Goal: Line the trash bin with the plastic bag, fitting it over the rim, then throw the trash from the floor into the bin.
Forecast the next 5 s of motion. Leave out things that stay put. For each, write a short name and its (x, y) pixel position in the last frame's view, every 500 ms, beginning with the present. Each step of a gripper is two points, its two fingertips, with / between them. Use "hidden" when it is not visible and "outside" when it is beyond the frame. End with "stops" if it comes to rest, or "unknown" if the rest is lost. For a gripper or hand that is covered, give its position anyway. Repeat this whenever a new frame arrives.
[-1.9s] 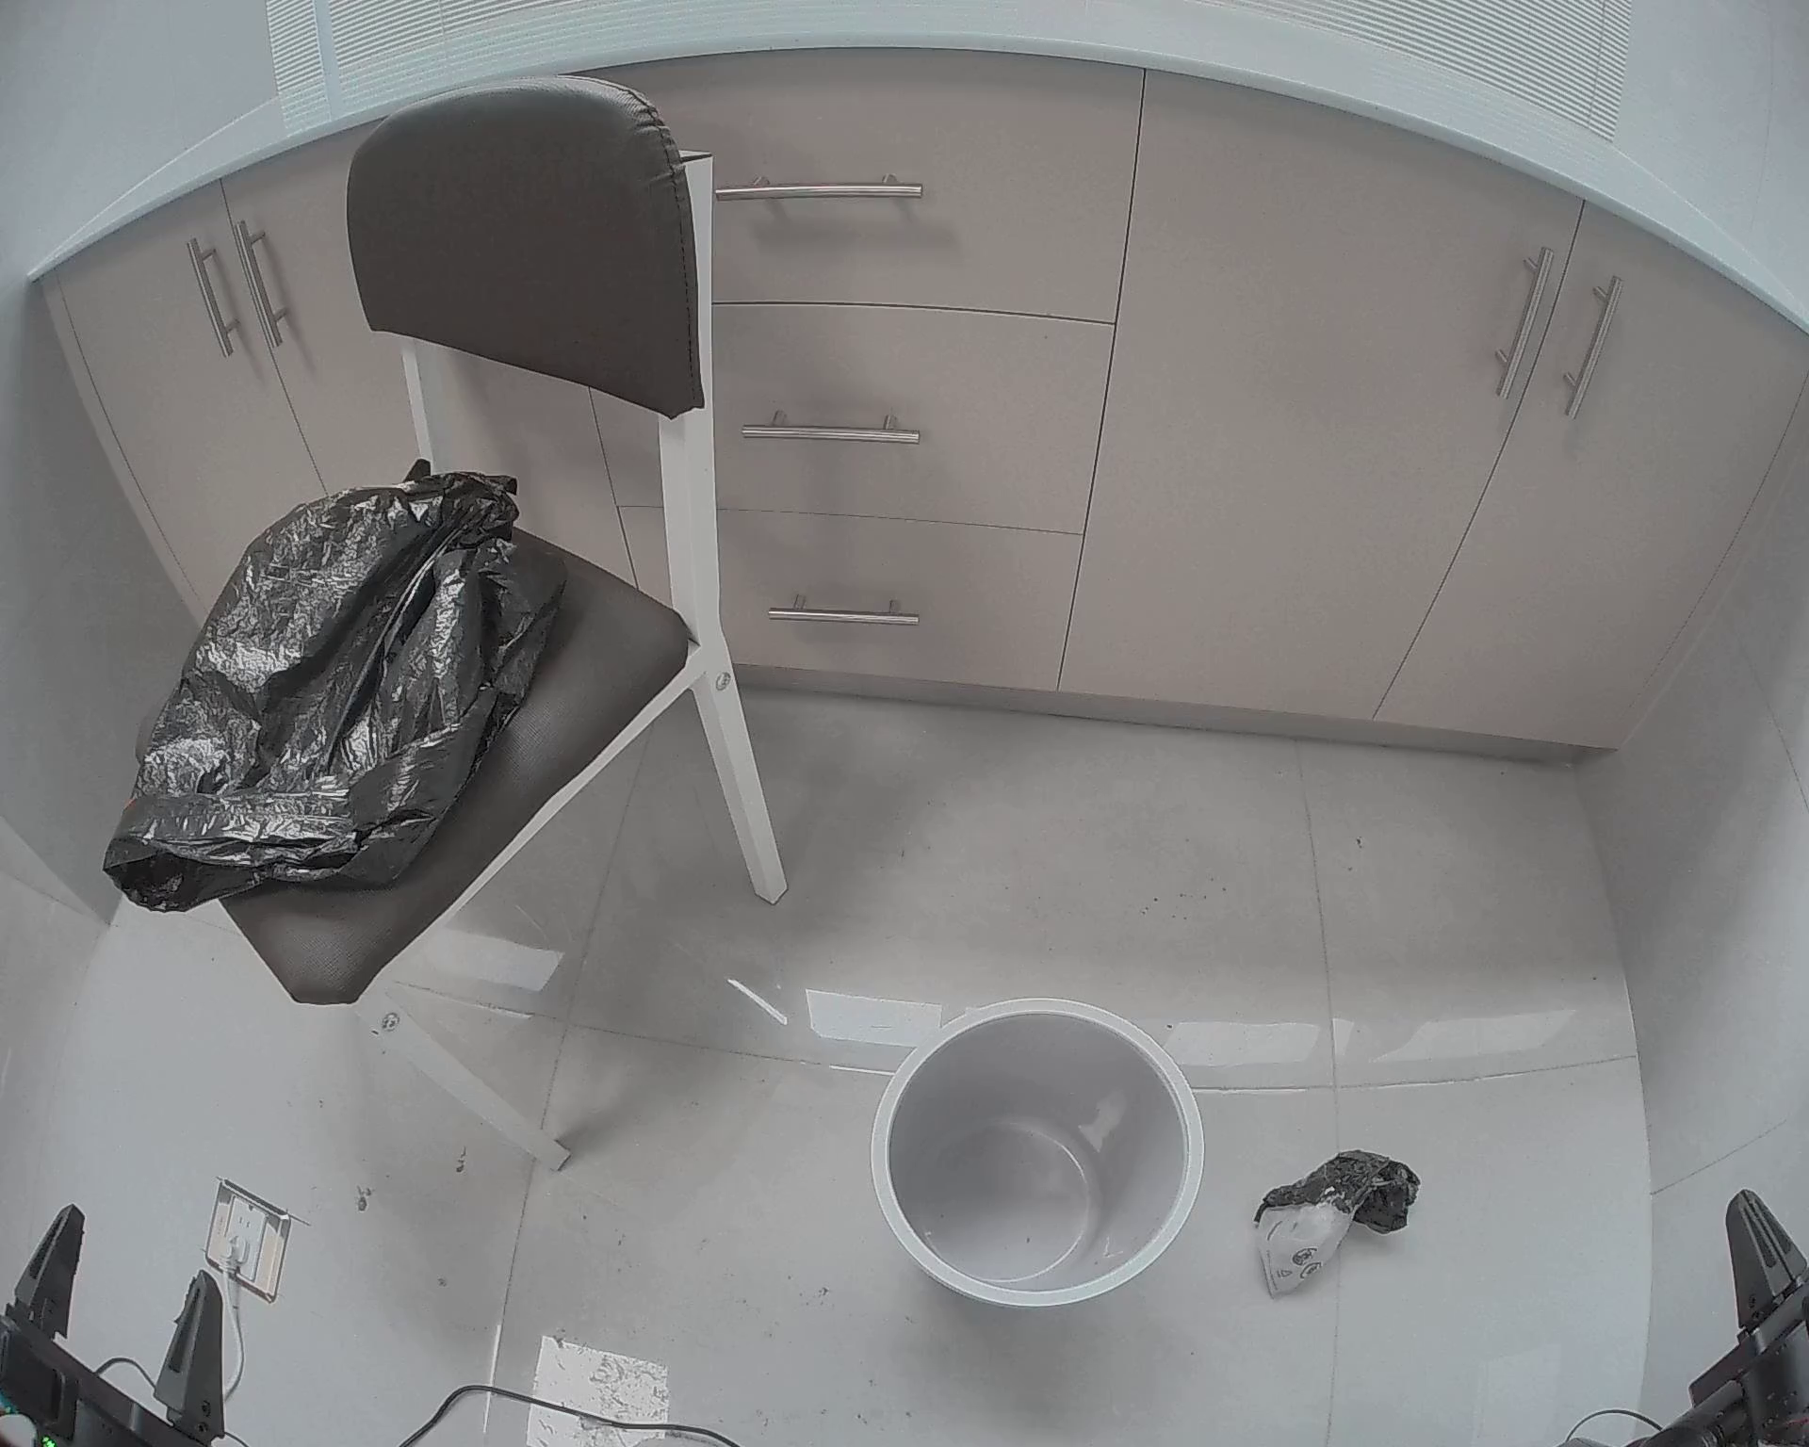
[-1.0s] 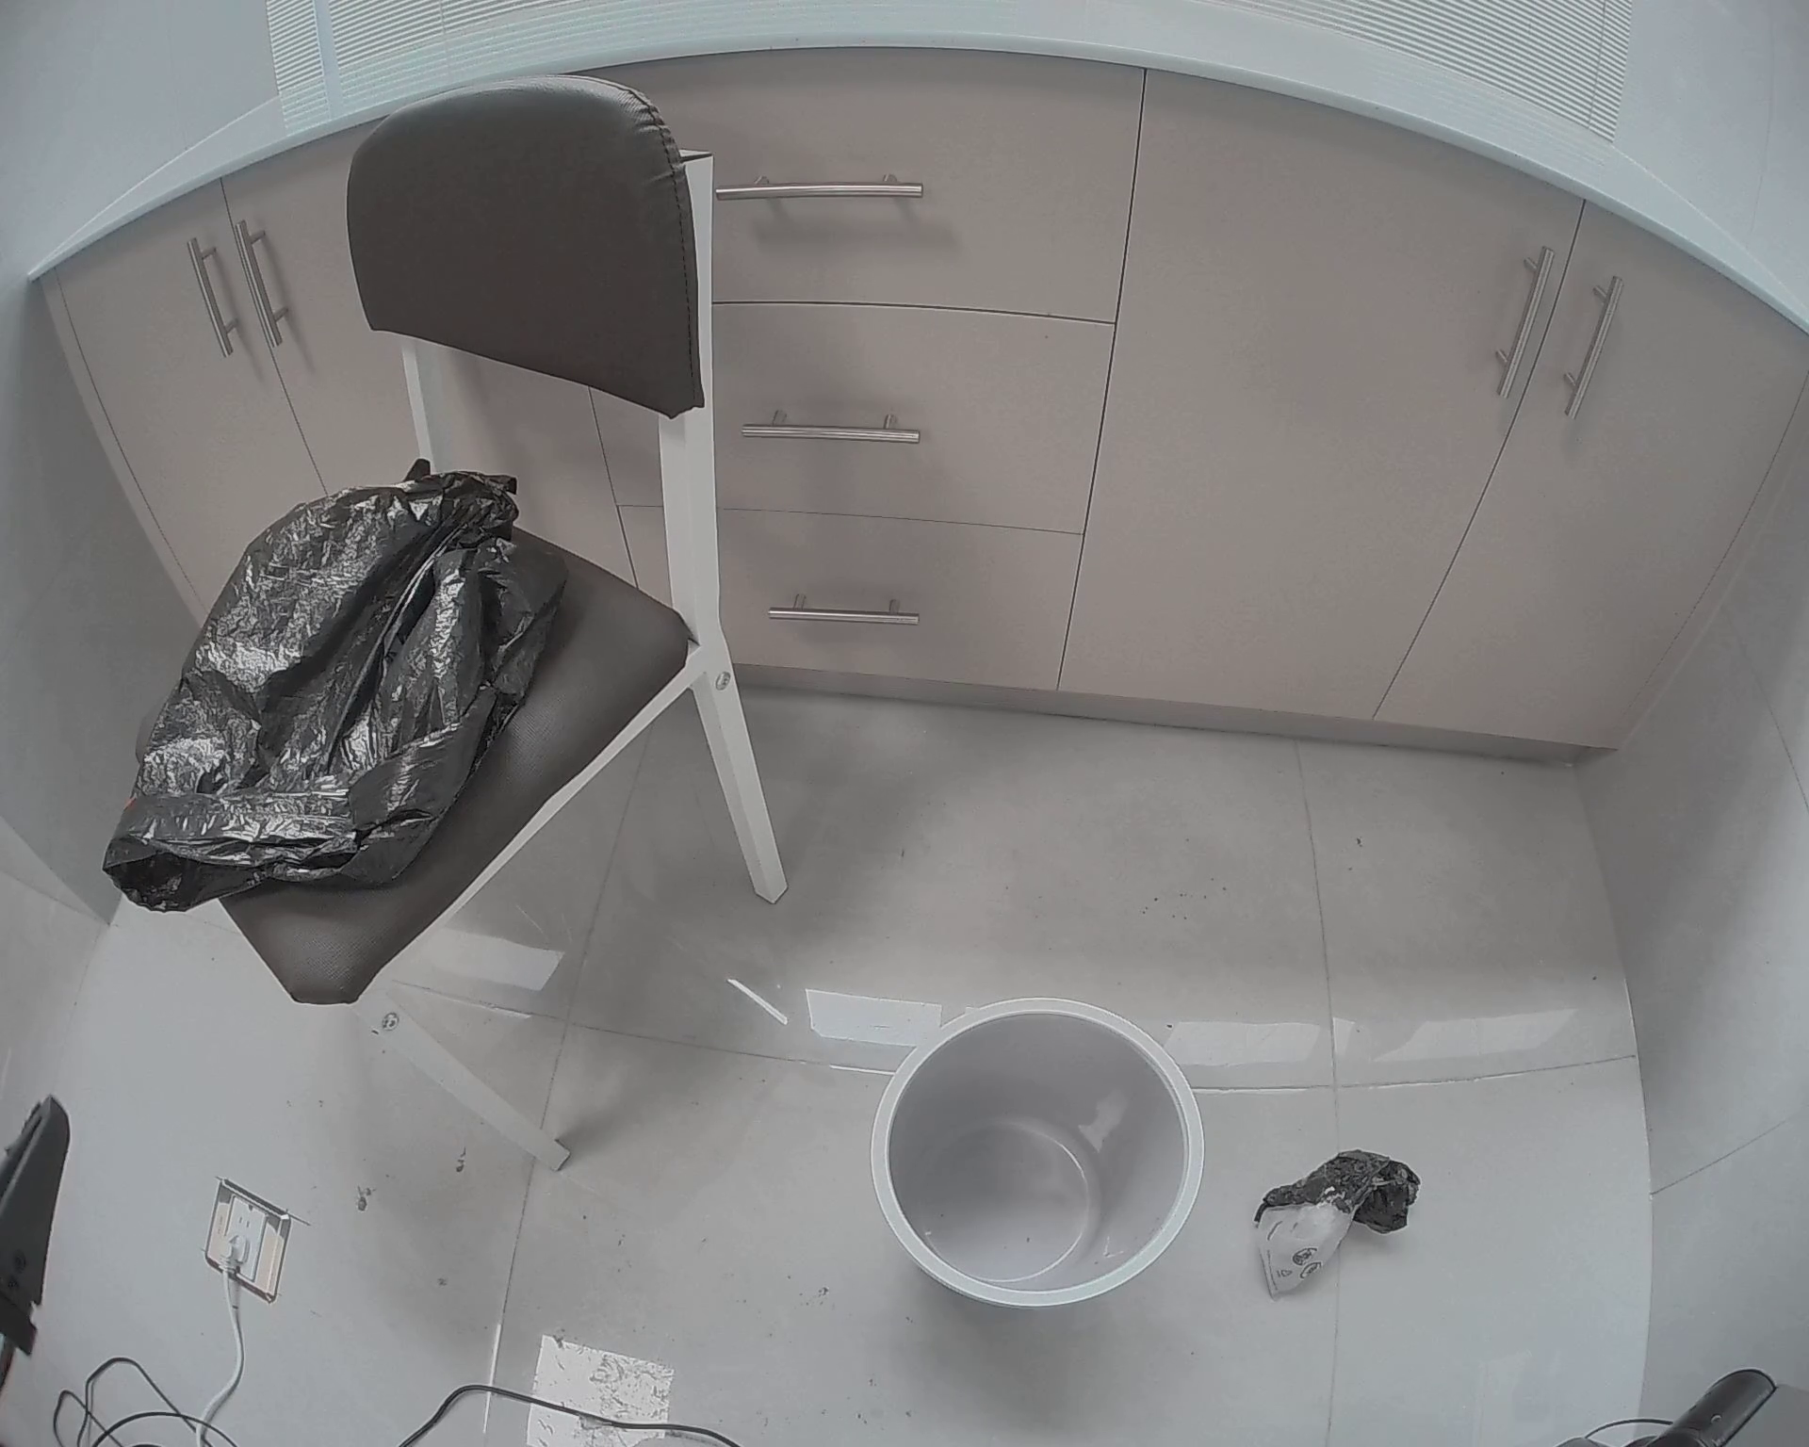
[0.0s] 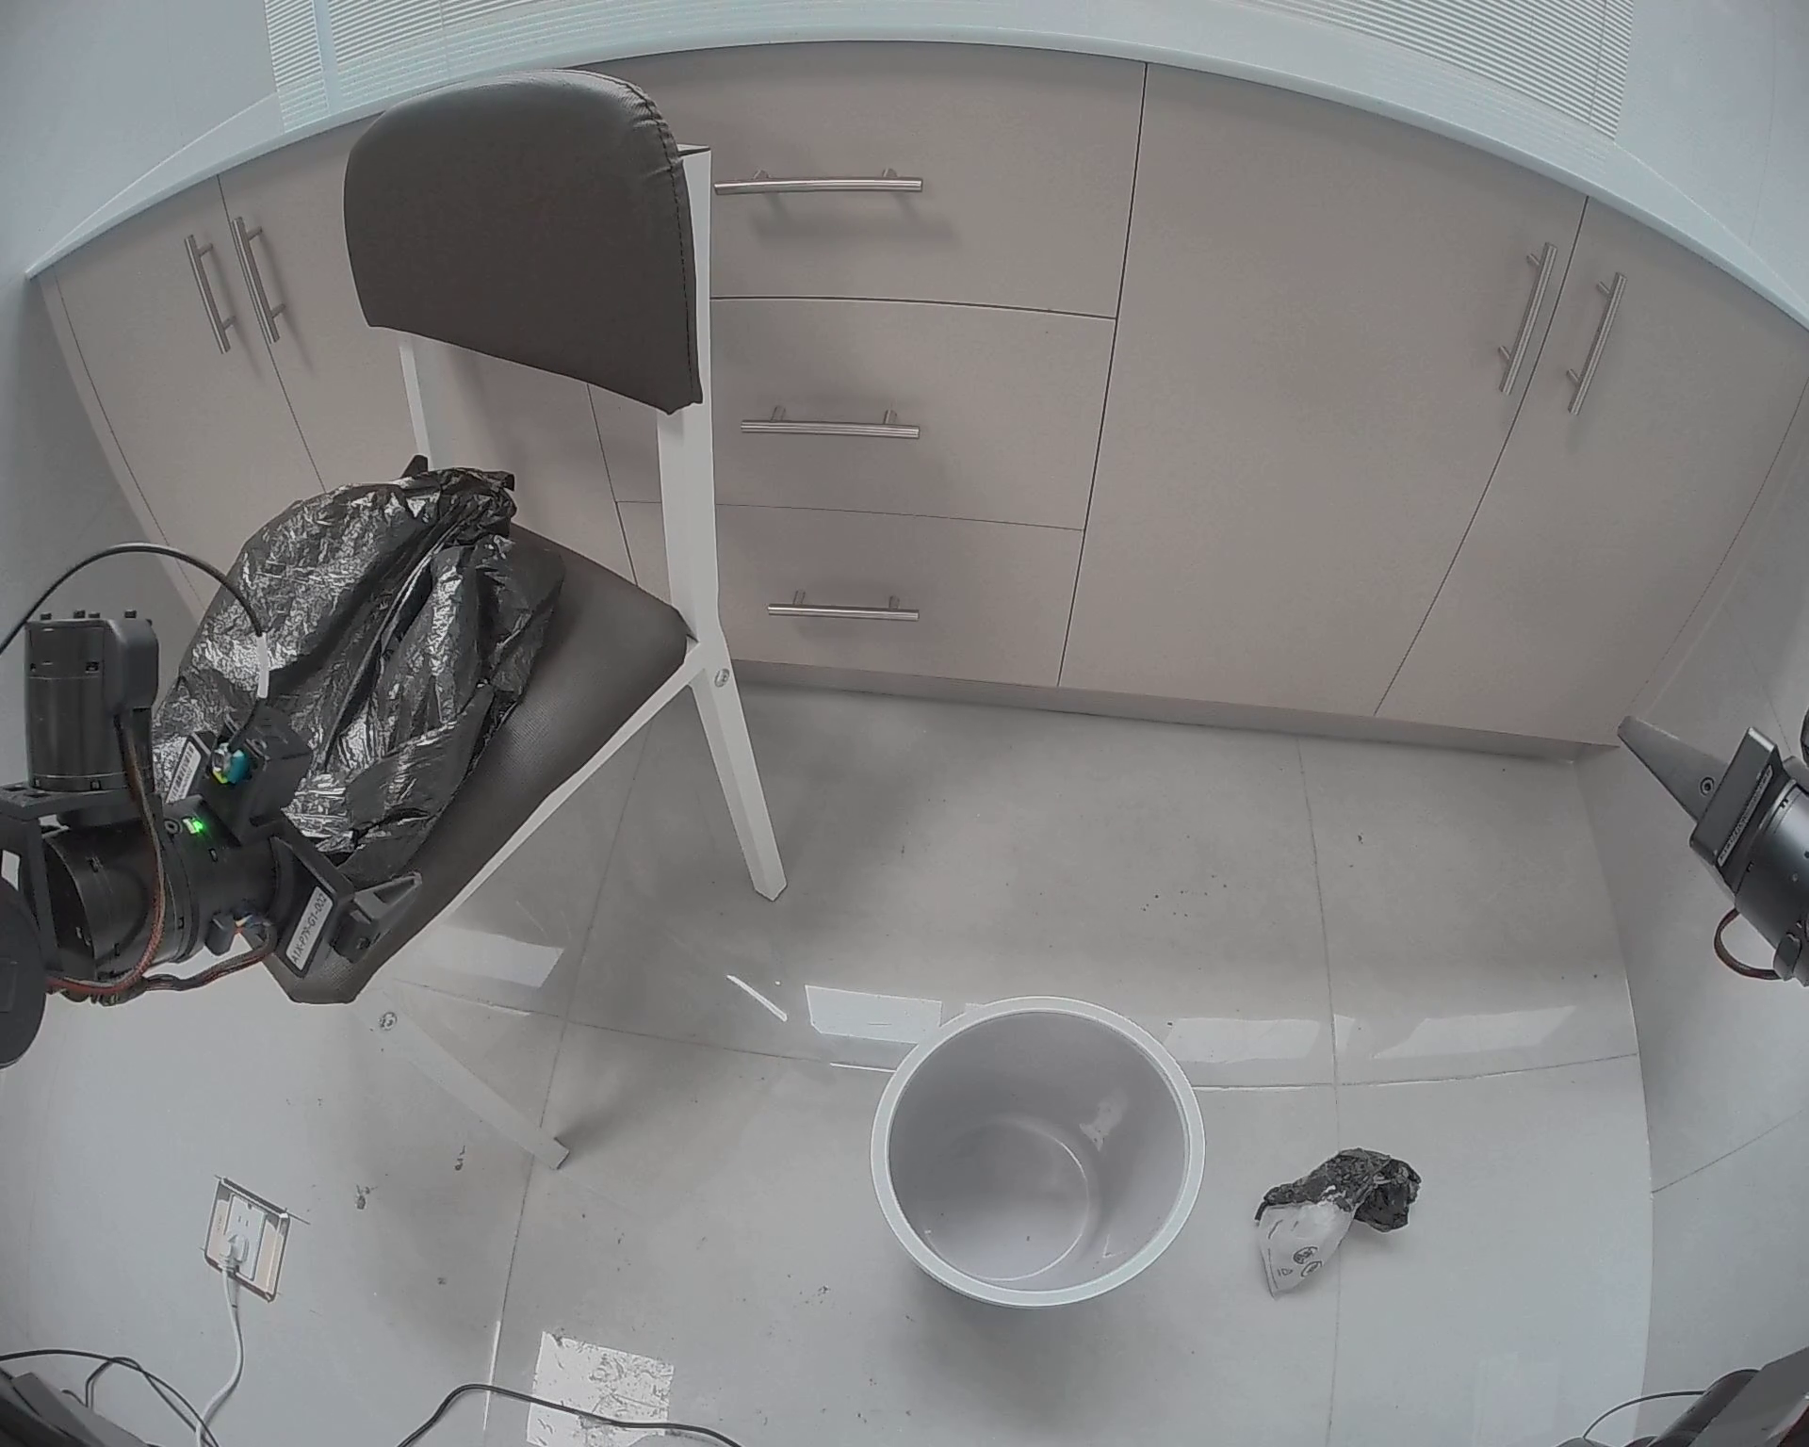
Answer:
black plastic bag: (342, 692) (342, 692) (342, 692) (342, 692) (342, 692) (342, 692) (345, 690) (347, 687) (350, 691) (376, 681) (568, 707)
robot's left gripper: (289, 758)/(408, 878) (139, 806)/(248, 890) (48, 848)/(145, 935) (52, 804)/(144, 886) (69, 813)/(160, 891) (66, 767)/(158, 837) (96, 772)/(192, 830) (111, 774)/(207, 831) (164, 800)/(169, 802) (209, 733)/(213, 730) (576, 722)/(579, 714)
robot's right gripper: (1629, 718)/(1631, 722) (1615, 730)/(1617, 733) (1606, 739)/(1609, 742) (1608, 737)/(1611, 741) (1612, 739)/(1615, 742) (1606, 733)/(1608, 737) (1604, 734)/(1606, 738) (1603, 735)/(1605, 738) (1603, 735)/(1606, 739) (1595, 750)/(1597, 753) (1508, 829)/(1510, 830)

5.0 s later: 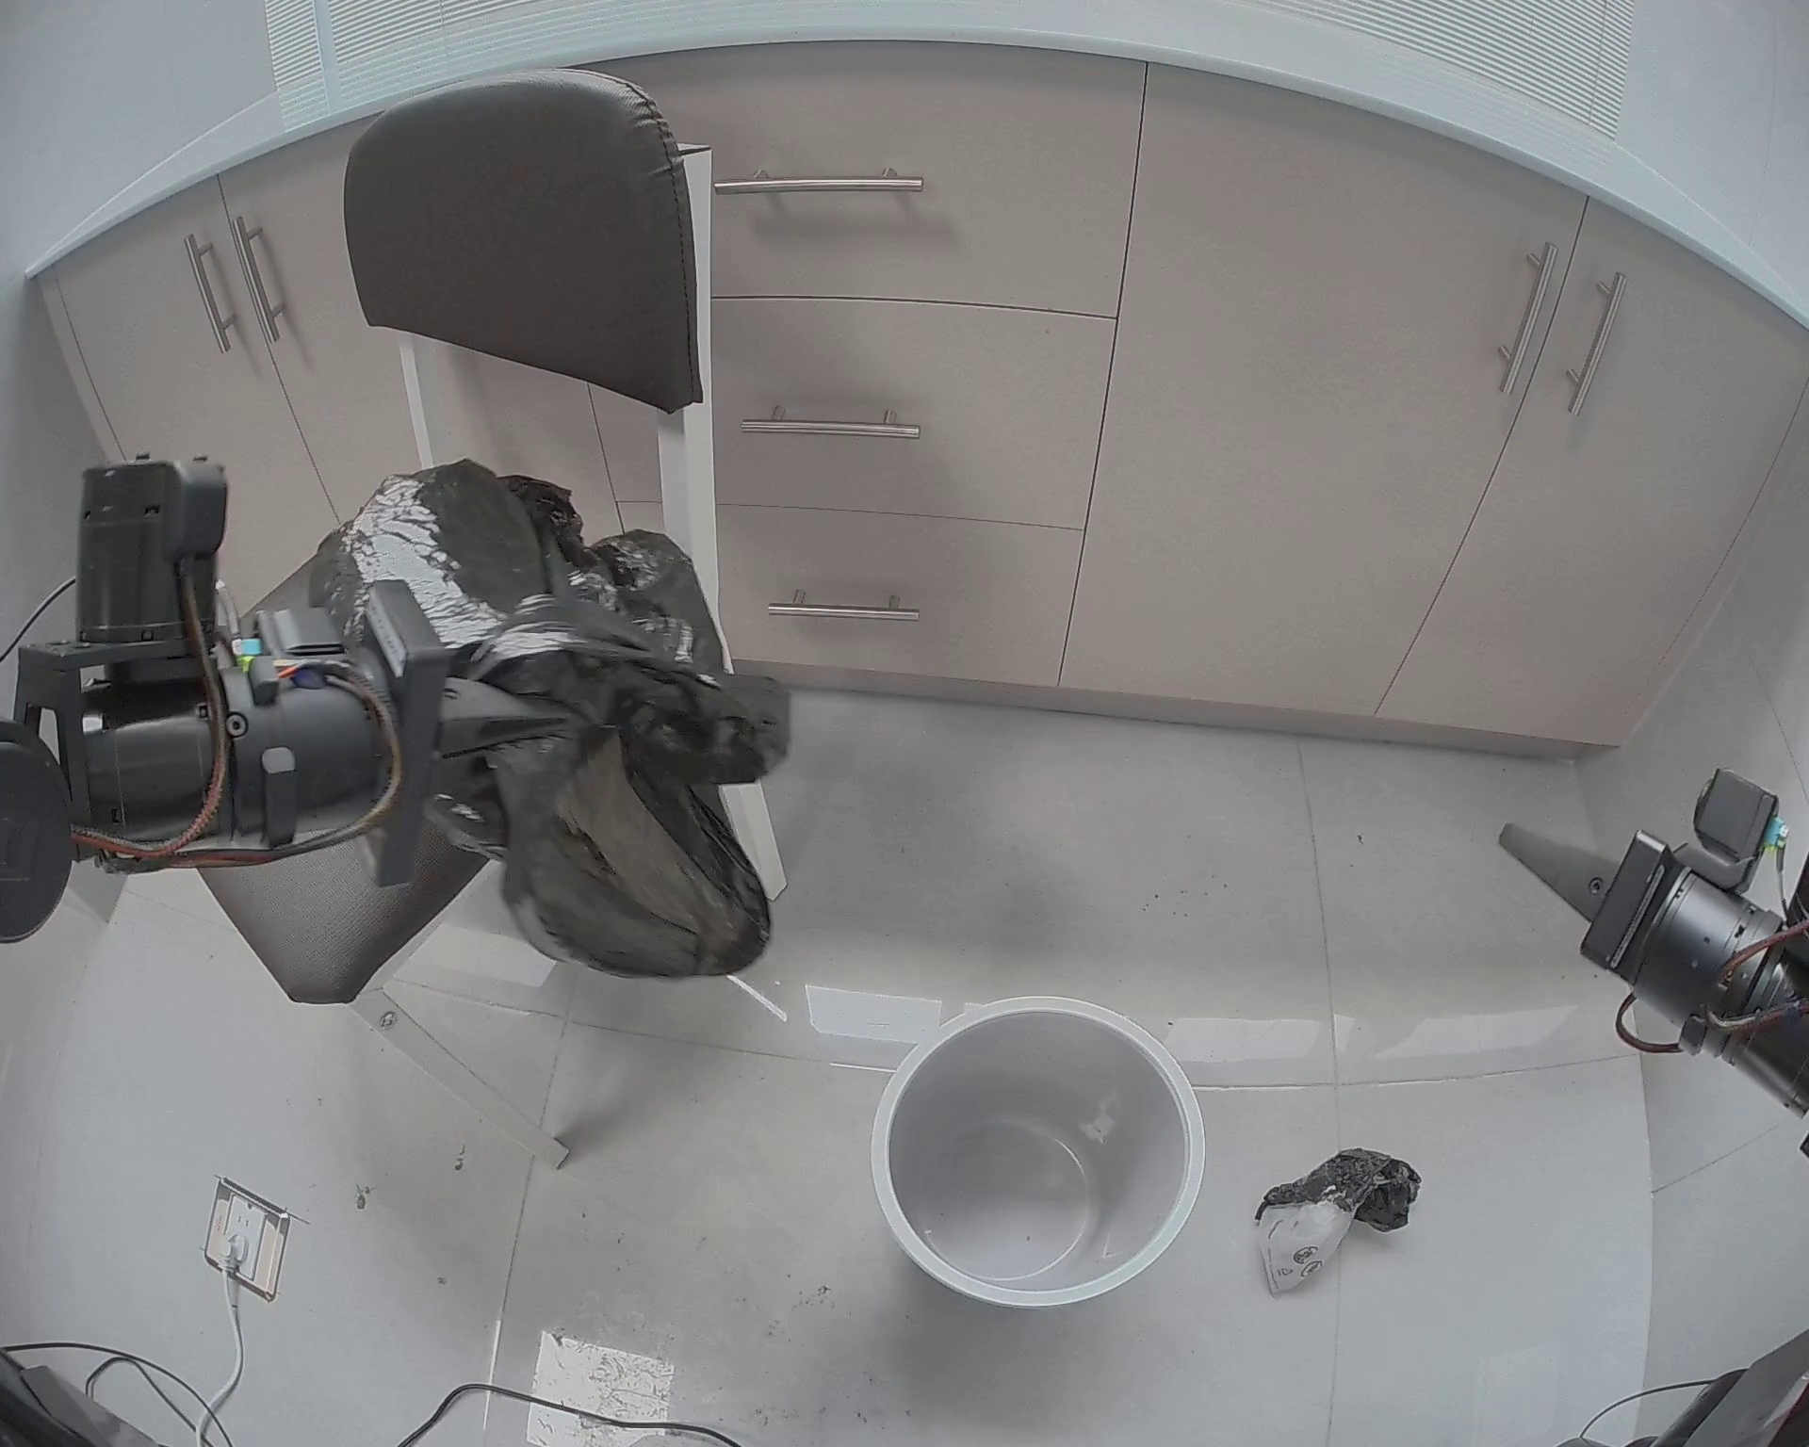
black plastic bag: (568, 707) (975, 975) (941, 864) (913, 848) (888, 863) (880, 837) (922, 843) (1010, 891) (1083, 988) (1067, 1081) (1028, 1129)
robot's left gripper: (576, 722)/(579, 714) (924, 789)/(930, 778) (952, 801)/(957, 791) (943, 804)/(947, 794) (931, 793)/(936, 782) (926, 793)/(931, 782) (924, 804)/(928, 793) (956, 853)/(961, 844) (1046, 1082)/(1051, 1076) (1043, 1180)/(1048, 1174) (1042, 1217)/(1047, 1212)
robot's right gripper: (1508, 829)/(1510, 830) (1260, 1049)/(1264, 1047) (1139, 1268)/(1251, 1167) (988, 1106)/(1143, 1025) (874, 1056)/(1047, 989) (931, 980)/(1096, 930) (1046, 925)/(1054, 923) (1158, 941)/(1163, 939) (1192, 923)/(1194, 925) (1104, 1018)/(1107, 1021) (1066, 1077)/(1069, 1079)

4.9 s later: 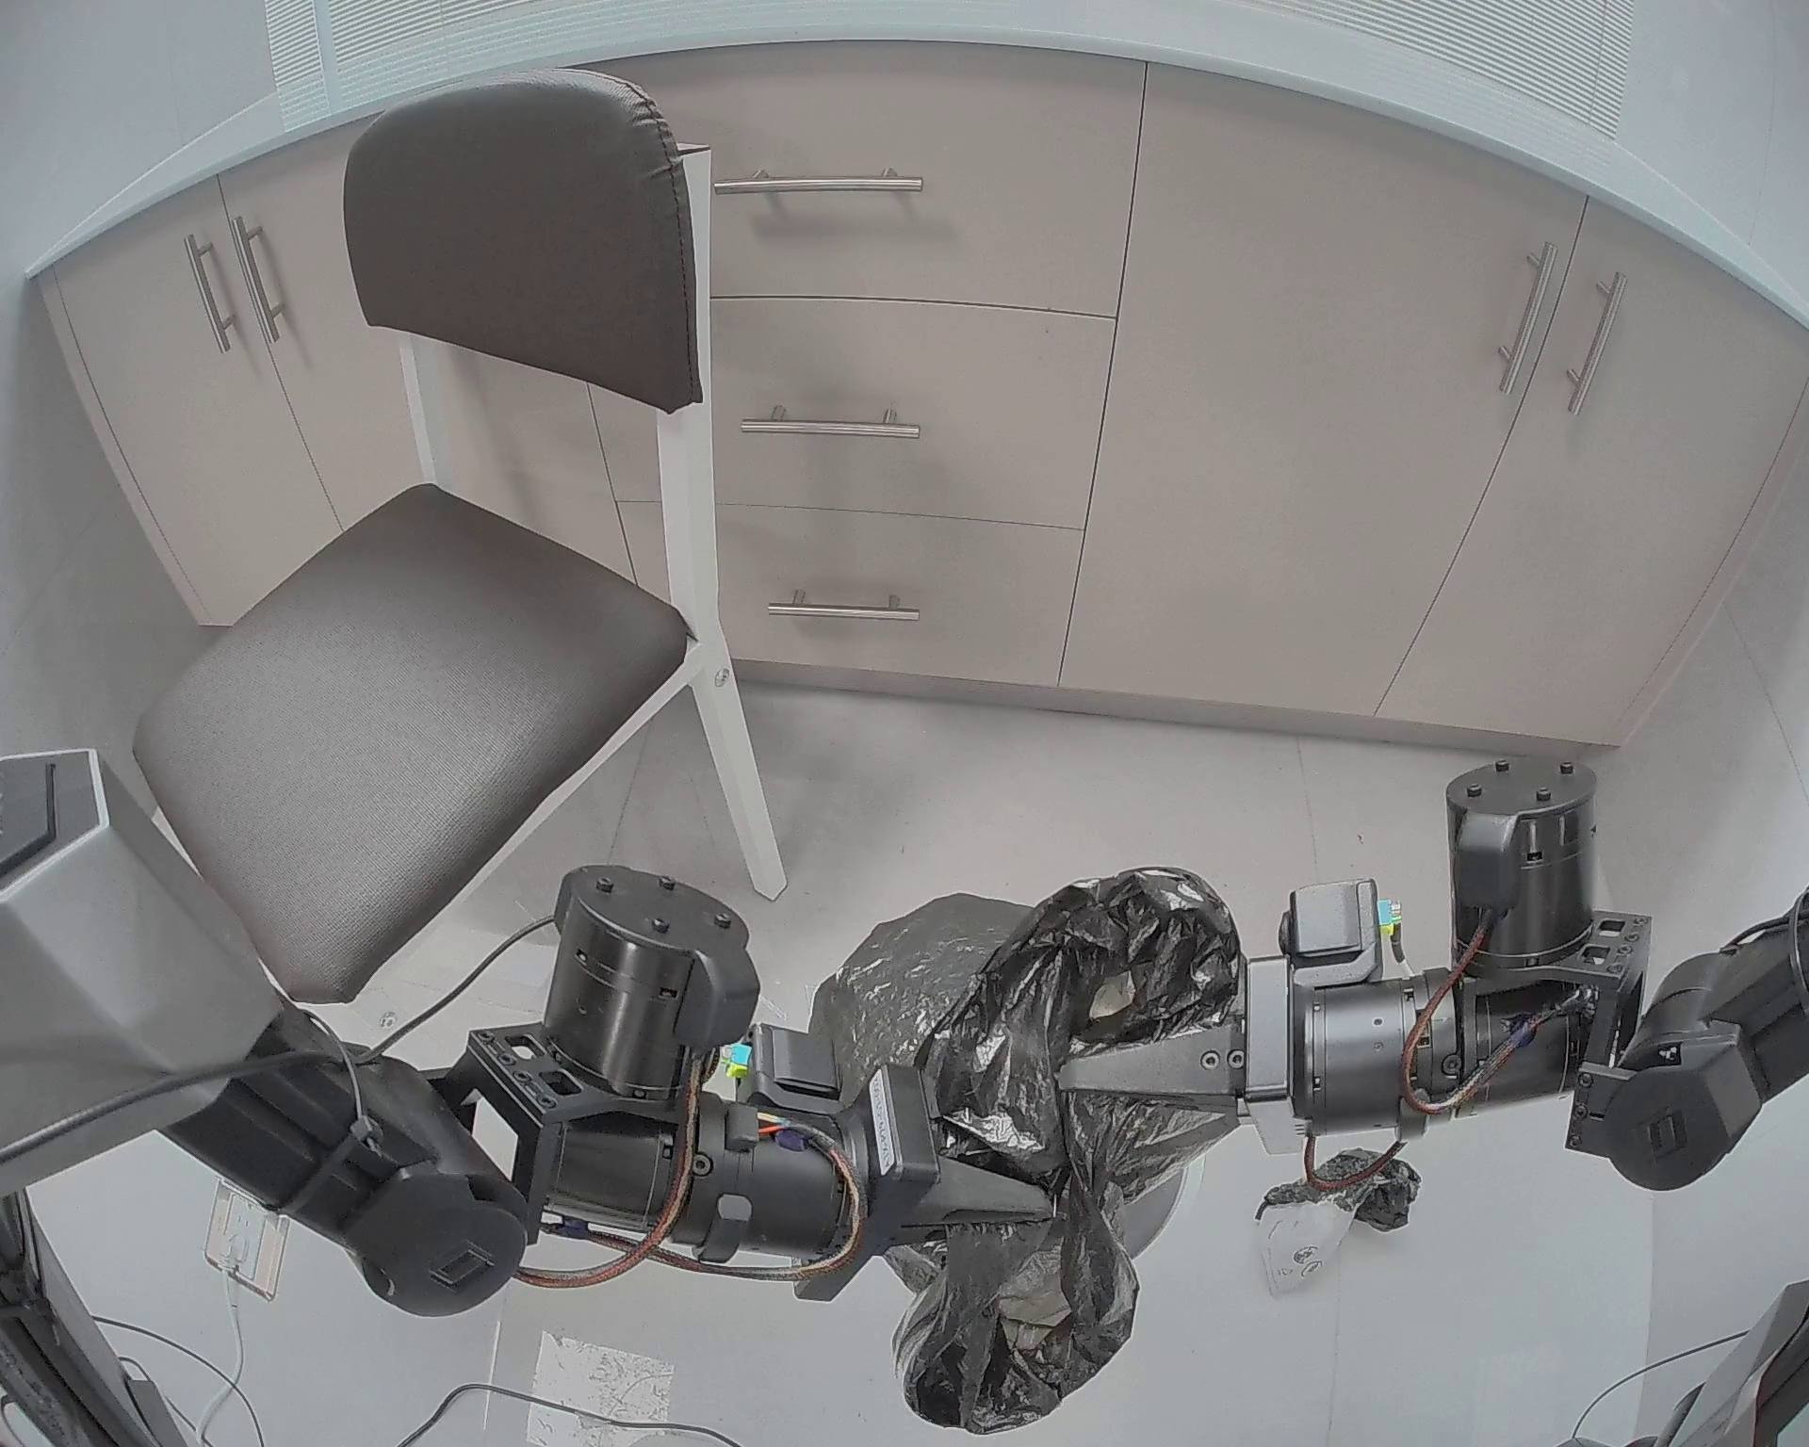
black plastic bag: (1026, 1119) (1037, 1167) (1088, 1164) (1125, 1179) (1068, 1173) (1049, 1153) (1035, 1153) (1031, 1172) (1030, 1187) stops
robot's left gripper: (1041, 1209)/(1046, 1204) (1061, 1248)/(1066, 1243) (1085, 1275)/(1091, 1270) (1101, 1301)/(1107, 1296) (1067, 1254)/(1072, 1250) (972, 1166)/(977, 1164) (916, 1117)/(922, 1115) (912, 1141)/(918, 1140) (915, 1177)/(921, 1176) (910, 1197)/(916, 1196) (921, 1162)/(927, 1162)
robot's right gripper: (1066, 1072)/(1069, 1074) (1094, 1164)/(1098, 1167) (1154, 1142)/(1159, 1146) (1150, 1121)/(1155, 1124) (1117, 1122)/(1122, 1125) (1113, 1113)/(1117, 1116) (1110, 1130)/(1114, 1132) (1132, 1103)/(1137, 1104) (1152, 1149)/(1156, 1150) (1194, 1165)/(1199, 1166) (1223, 1163)/(1228, 1163)

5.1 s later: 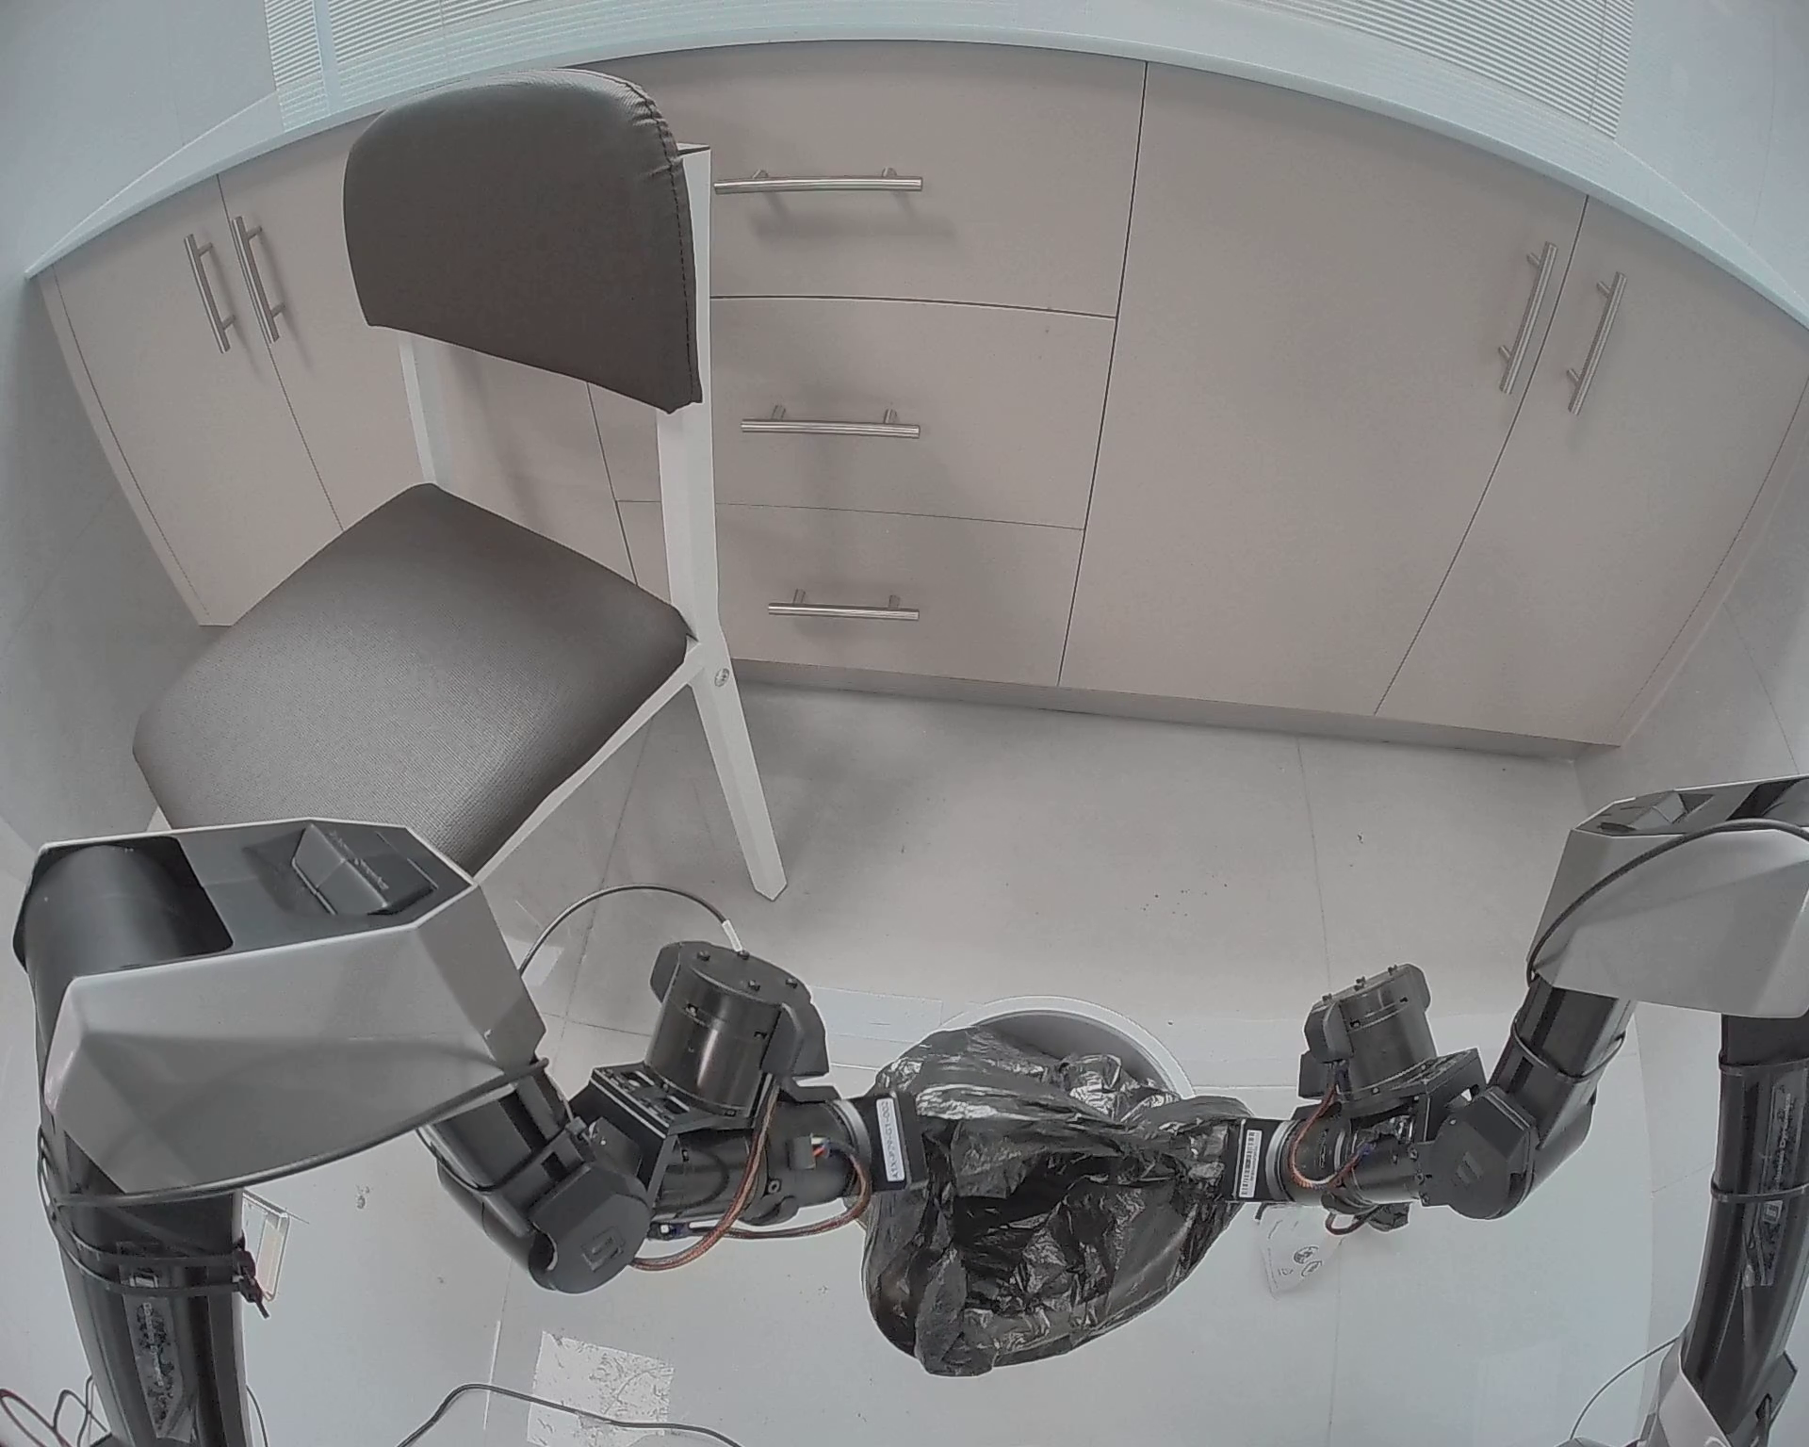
black plastic bag: (1043, 1190) (1046, 1178) (1050, 1166) (1049, 1159) (1044, 1159) (1038, 1159) (1040, 1152) (1031, 1130) stops
robot's left gripper: (931, 1136)/(937, 1136) (928, 1057)/(933, 1055) (917, 1060)/(922, 1058) (907, 1065)/(912, 1063) (907, 1066)/(912, 1064) (906, 1066)/(911, 1065) (906, 1066)/(911, 1064) (858, 1024)/(864, 1024) (865, 997)/(870, 997) (850, 1030)/(879, 1028) (746, 1061)/(868, 1075)
robot's right gripper: (1226, 1161)/(1231, 1161) (1237, 1107)/(1242, 1107) (1242, 1089)/(1247, 1090) (1245, 1096)/(1253, 1097) (1178, 1115)/(1286, 1105) (1104, 1116)/(1225, 1079) (1083, 1047)/(1202, 1008) (1096, 984)/(1209, 954) (1088, 971)/(1199, 944) stops

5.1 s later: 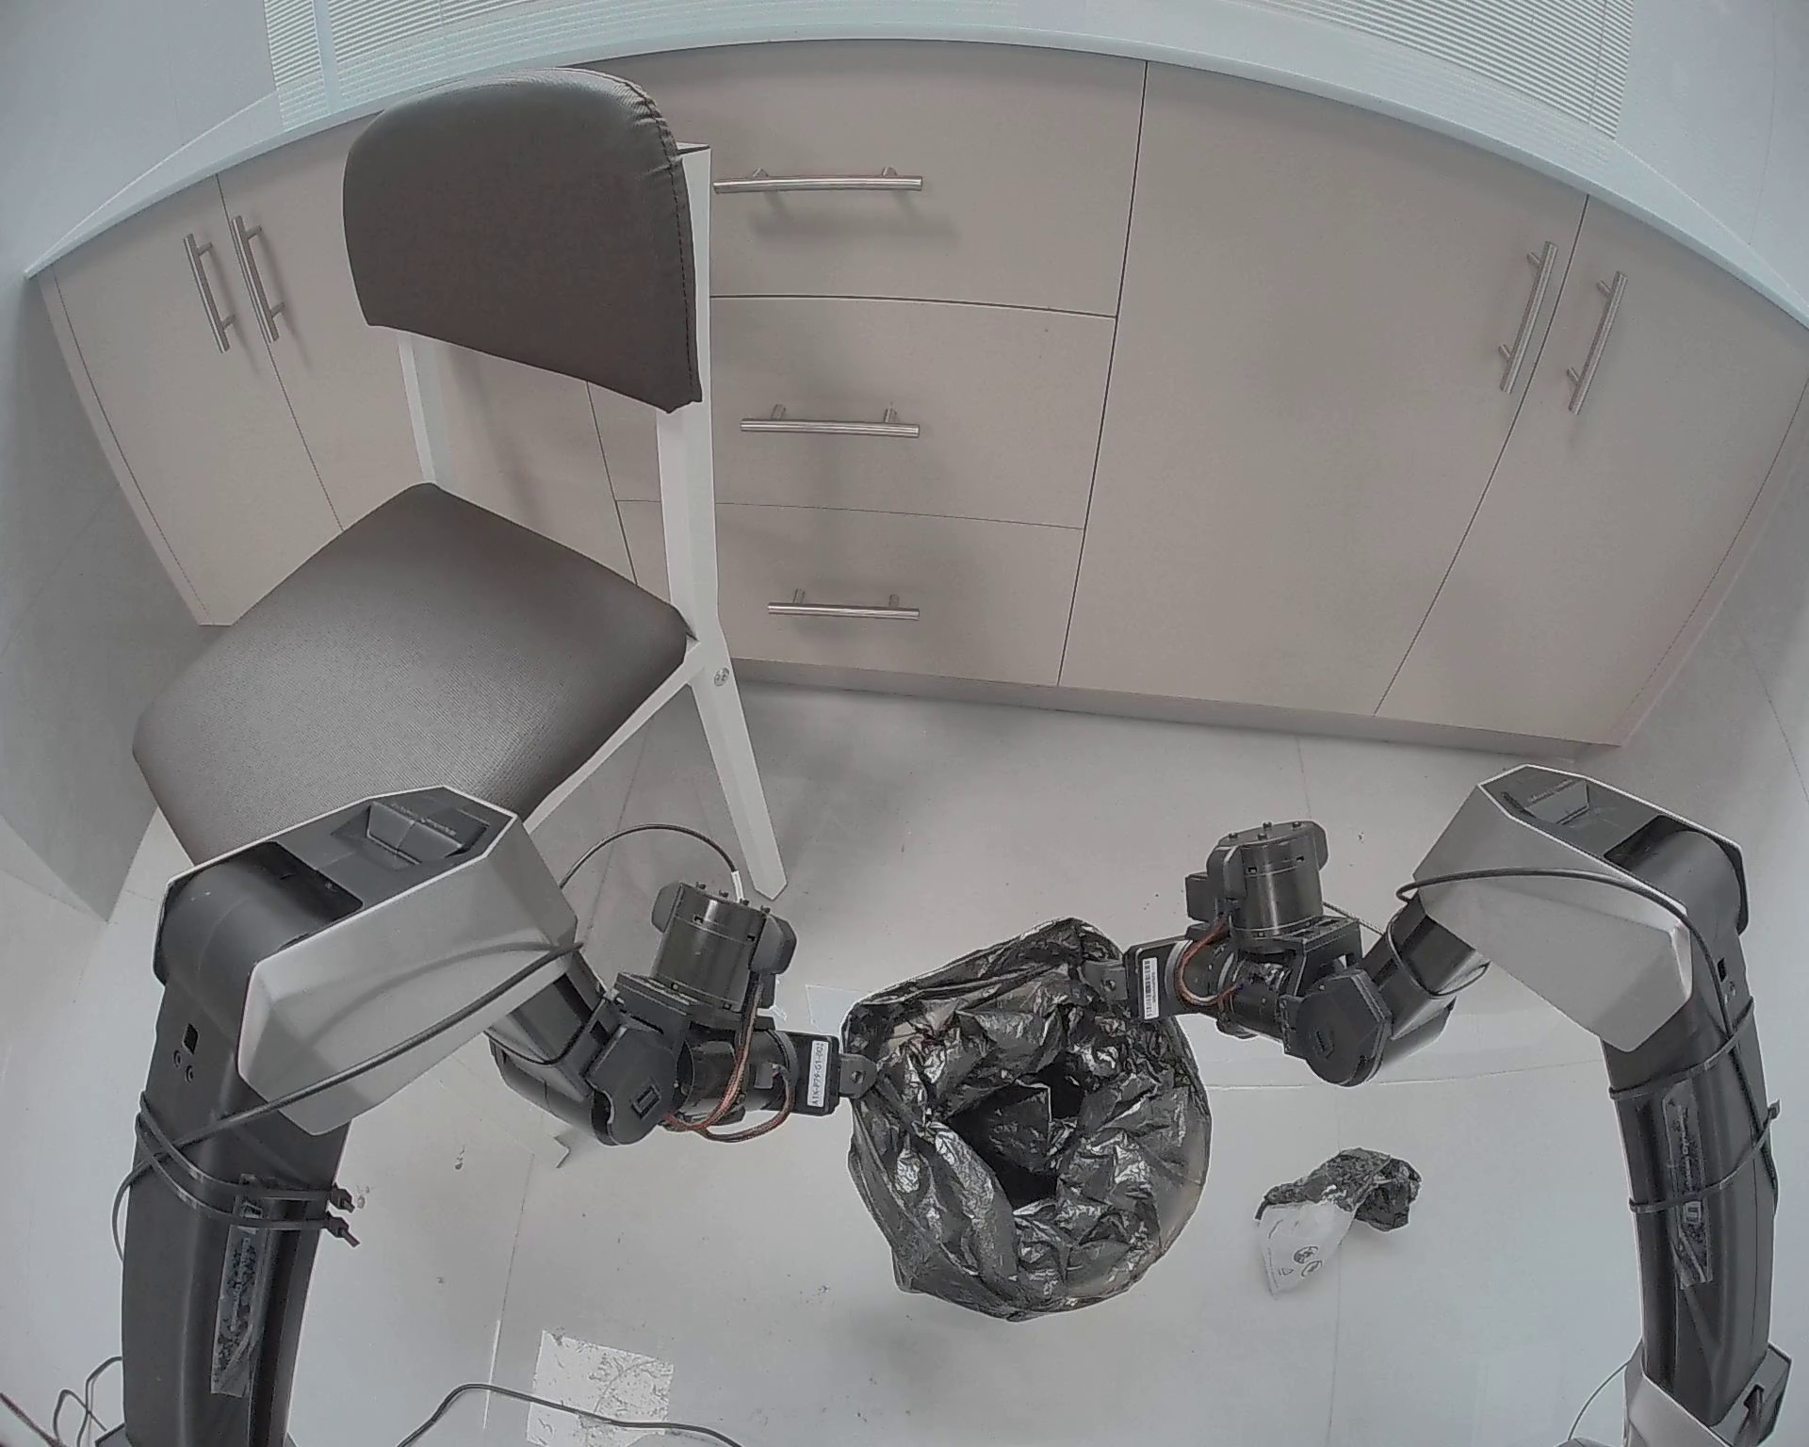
robot's left gripper: (746, 1056)/(869, 1070) (736, 1068)/(859, 1084) (722, 1102)/(845, 1124) (717, 1109)/(839, 1140) (712, 1116)/(833, 1151) (699, 1144)/(822, 1179) (681, 1140)/(806, 1179) (684, 1135)/(808, 1175) (706, 1156)/(831, 1187) (714, 1175)/(843, 1197) (742, 1202)/(850, 1209)
robot's right gripper: (1091, 960)/(1200, 937) (1088, 969)/(1194, 947) (1089, 977)/(1195, 955) (1125, 964)/(1229, 945) (1134, 967)/(1241, 947) (1103, 989)/(1219, 963) (1128, 1045)/(1240, 1019) (1141, 1046)/(1249, 1025) (1141, 1008)/(1260, 994) (1082, 979)/(1210, 961) (931, 1034)/(1057, 1008)

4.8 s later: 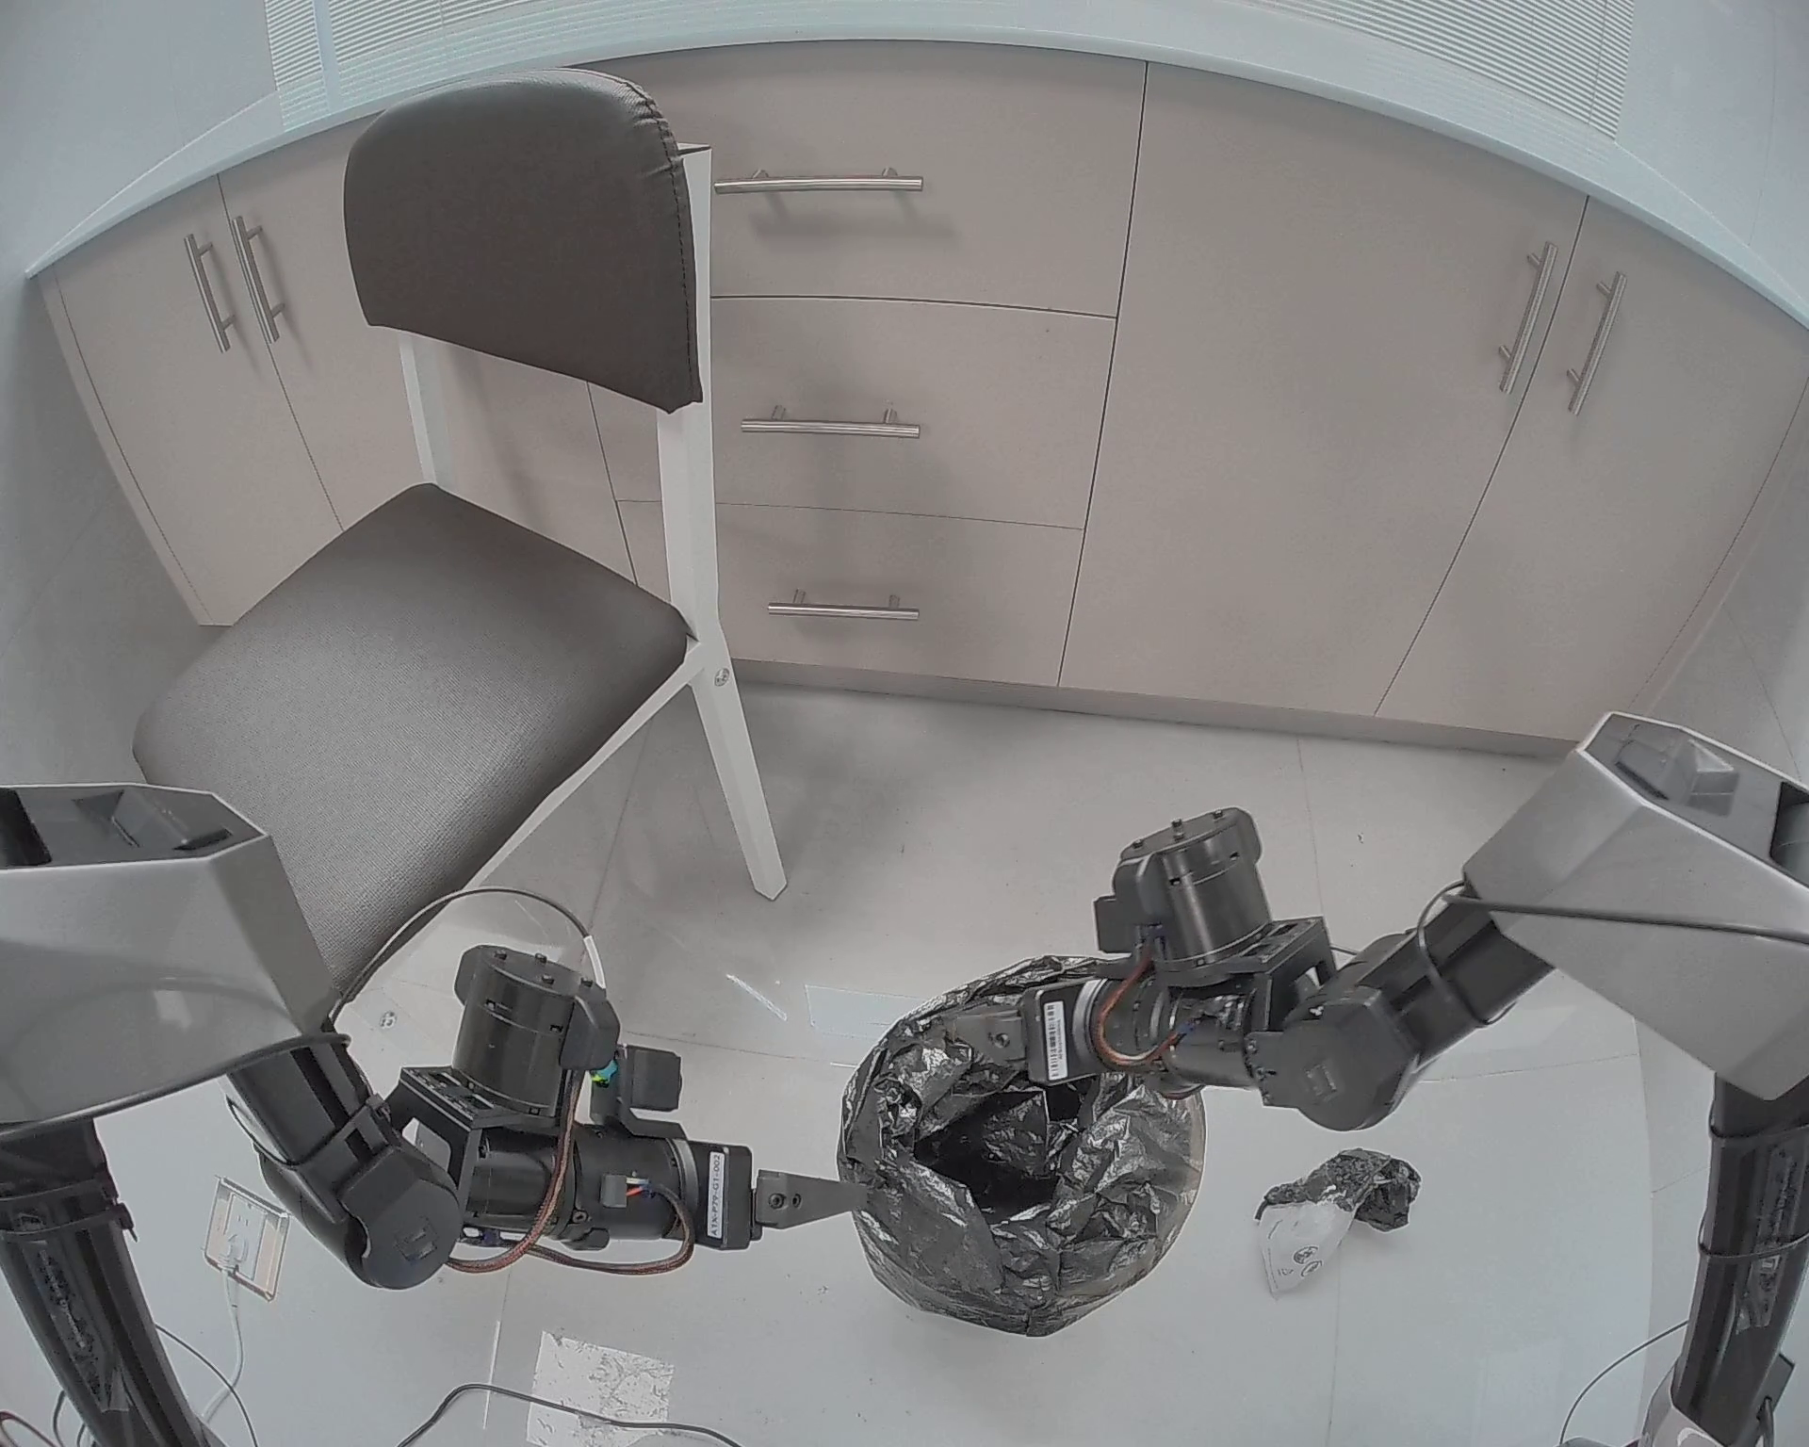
robot's left gripper: (746, 1178)/(861, 1193) (739, 1213)/(845, 1217) (740, 1215)/(847, 1219) (739, 1220)/(846, 1226) (739, 1222)/(846, 1230) (738, 1225)/(845, 1239) stops
robot's right gripper: (969, 1018)/(1098, 992) (919, 1040)/(1039, 1016) (929, 1059)/(1042, 1038) (937, 1067)/(1054, 1046) (1144, 1061)/(1265, 1057) (1293, 790)/(1387, 833) (1296, 743)/(1379, 792) (1290, 916)/(1372, 961) (1292, 1169)/(1382, 1192) stops

